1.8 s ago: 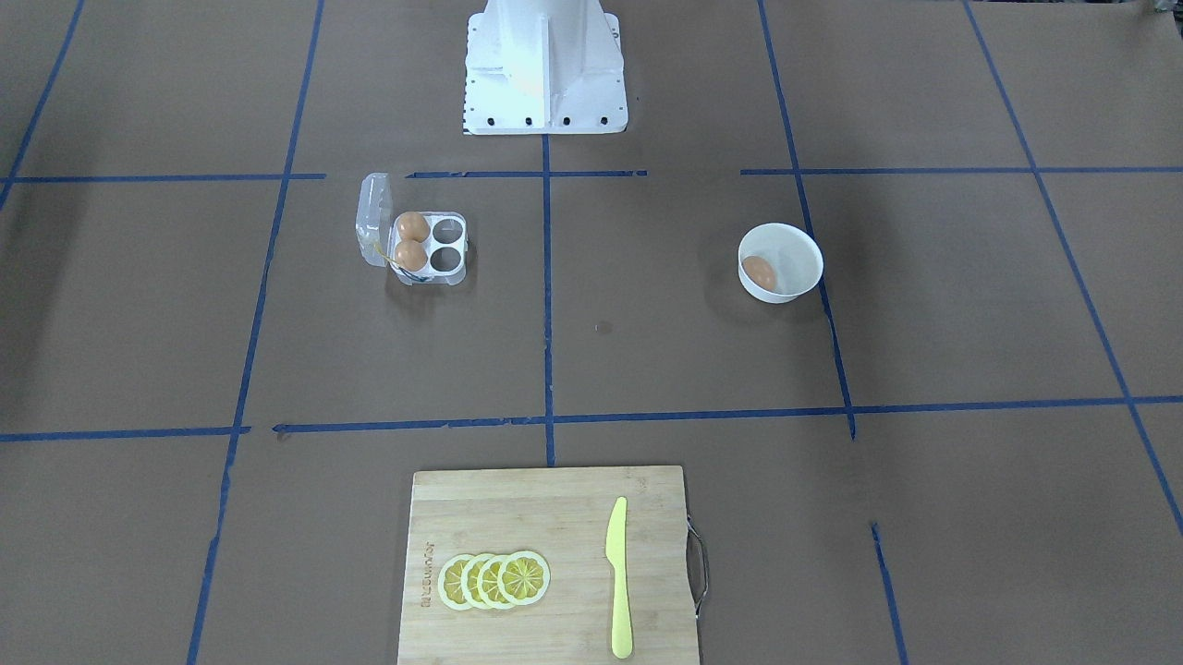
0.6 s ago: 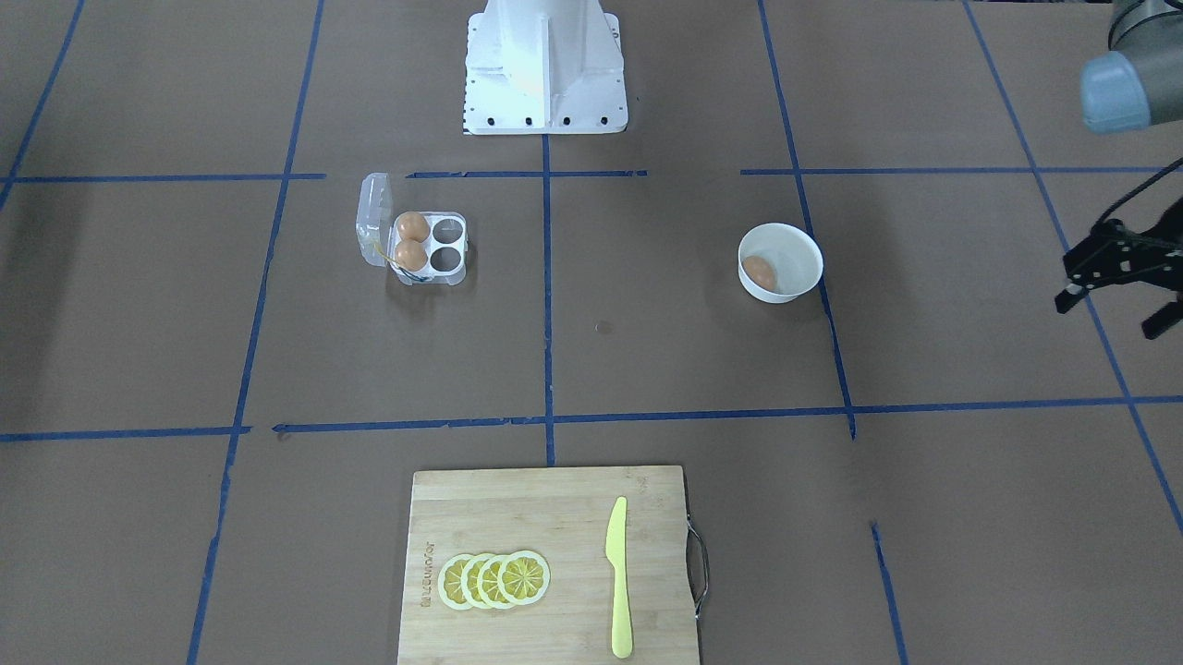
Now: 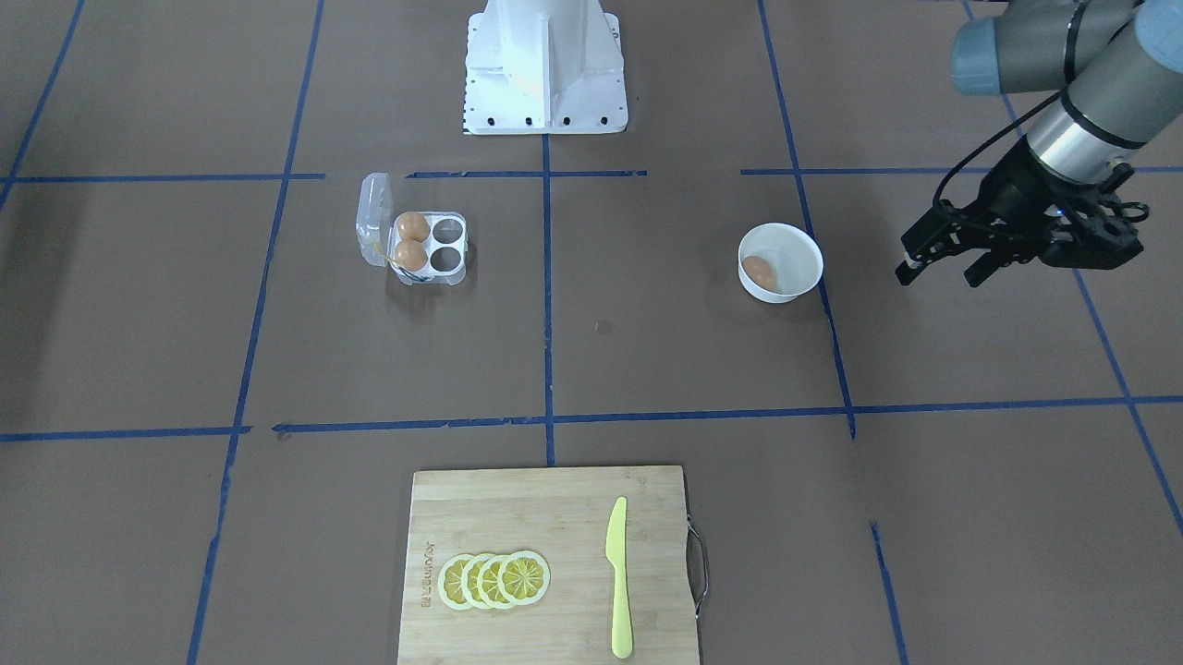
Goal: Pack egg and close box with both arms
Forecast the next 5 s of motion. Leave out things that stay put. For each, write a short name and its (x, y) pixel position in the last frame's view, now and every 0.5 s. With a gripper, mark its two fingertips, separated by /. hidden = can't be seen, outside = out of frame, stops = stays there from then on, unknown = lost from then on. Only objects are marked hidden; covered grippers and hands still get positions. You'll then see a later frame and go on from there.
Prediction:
robot's left gripper: (968, 284)/(903, 281) (863, 258)/(809, 271) (821, 251)/(774, 268) (800, 243)/(754, 259) (795, 244)/(752, 259) (795, 251)/(755, 266) (793, 253)/(754, 268) stops

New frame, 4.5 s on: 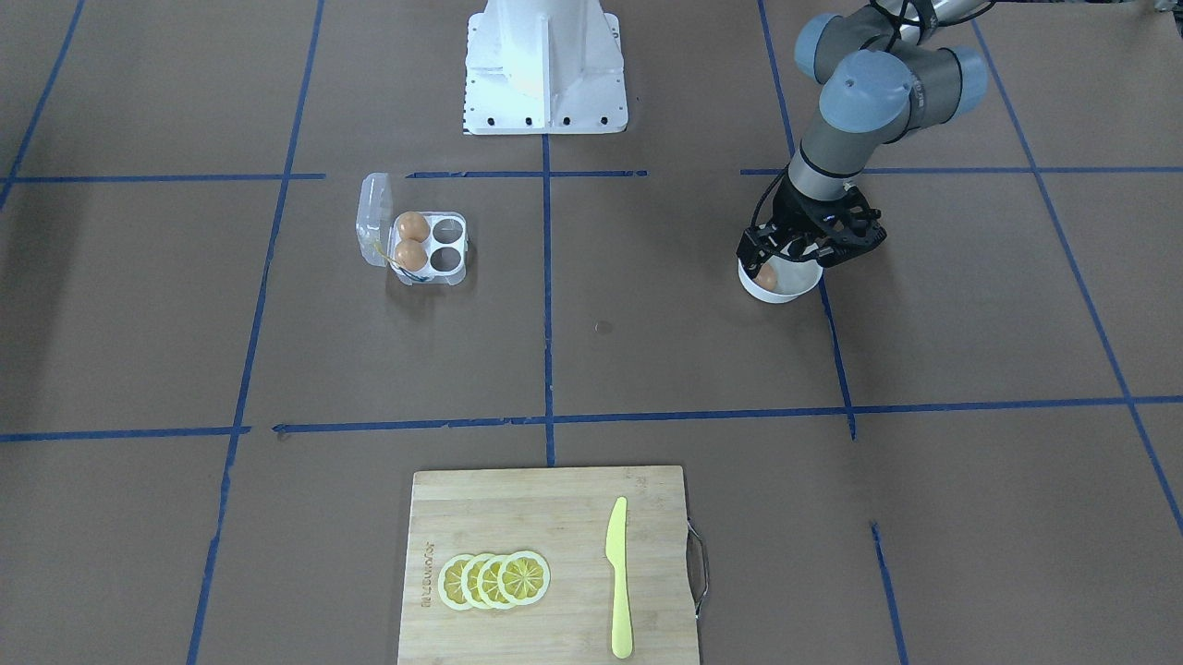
brown egg: (765, 275) (767, 275) (768, 275) (770, 275) (773, 273) (773, 267) (767, 255) (723, 253) (623, 266) (545, 248) (466, 230)
robot's left gripper: (791, 259)/(750, 275) (791, 261)/(751, 277) (790, 262)/(749, 278) (787, 263)/(750, 277) (780, 266)/(755, 276) (781, 263)/(756, 272) (785, 246)/(760, 255) (737, 253)/(709, 260) (634, 262)/(604, 264) (542, 249)/(511, 247) (474, 229)/(442, 226)

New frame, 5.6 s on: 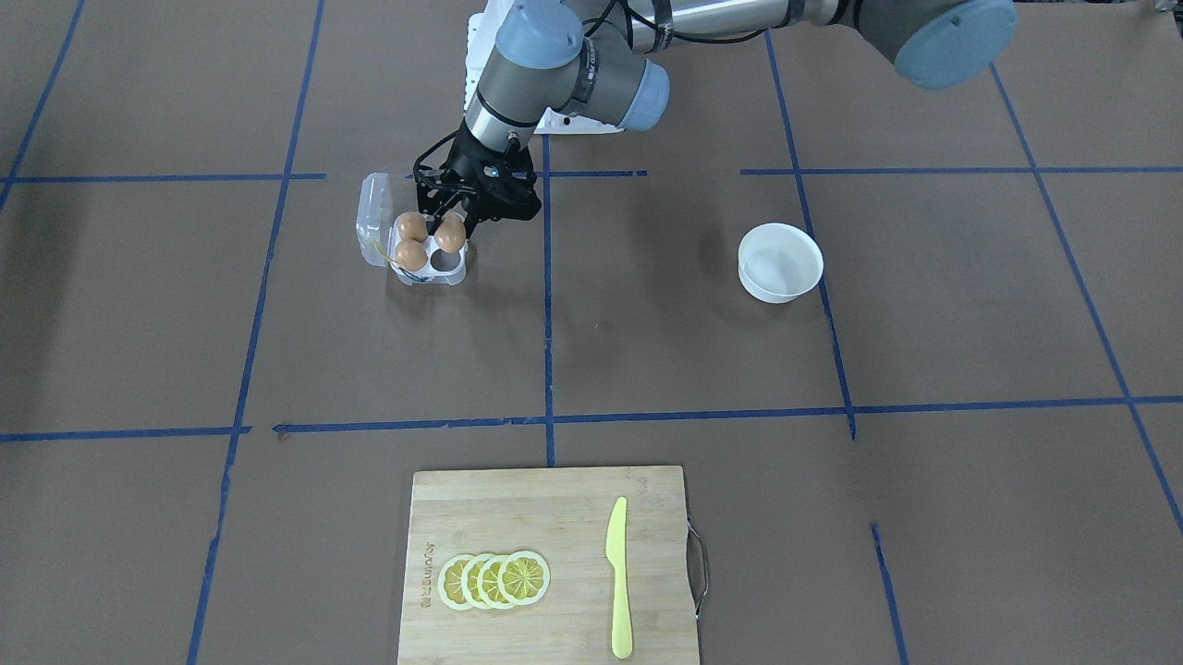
brown egg: (449, 235) (446, 244) (443, 254) stops
robot's left gripper: (463, 235)/(432, 231) (461, 233)/(430, 230) (472, 230)/(420, 223) (476, 224)/(413, 213) (530, 226)/(463, 216) (631, 237)/(560, 232) (732, 267)/(654, 262) (884, 306)/(796, 299) (996, 317)/(899, 310) (1054, 320)/(952, 310) (1081, 324)/(977, 314)
robot's right gripper: outside outside outside outside outside outside (53, 262)/(33, 266) (176, 246)/(176, 246) (277, 220)/(277, 220) (319, 226)/(319, 226) (347, 231)/(347, 231)

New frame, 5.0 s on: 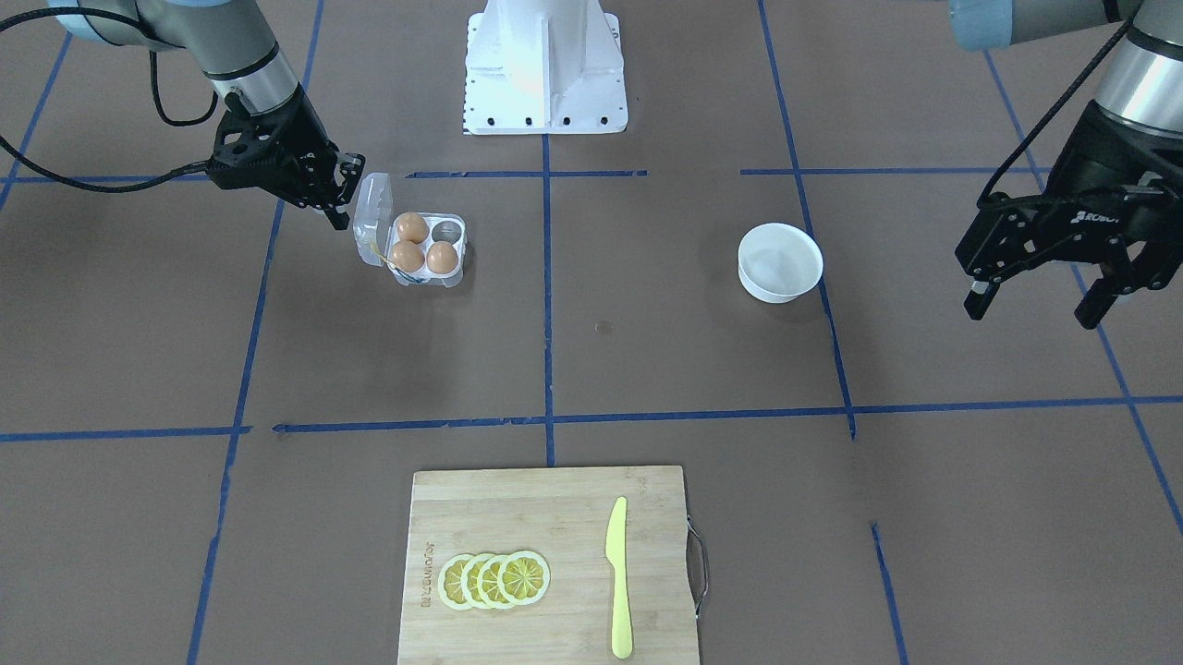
robot's left gripper: (1078, 323)/(974, 314) (1102, 327)/(996, 319) (1110, 329)/(1003, 322) (1119, 330)/(1013, 322) (1181, 331)/(1070, 321) outside outside outside outside outside outside
robot's right gripper: (345, 231)/(345, 231) (373, 228)/(373, 228) (405, 220)/(405, 220) (415, 212)/(415, 212) (427, 206)/(395, 215) (316, 223)/(244, 239) (110, 293)/(27, 309) outside outside outside outside

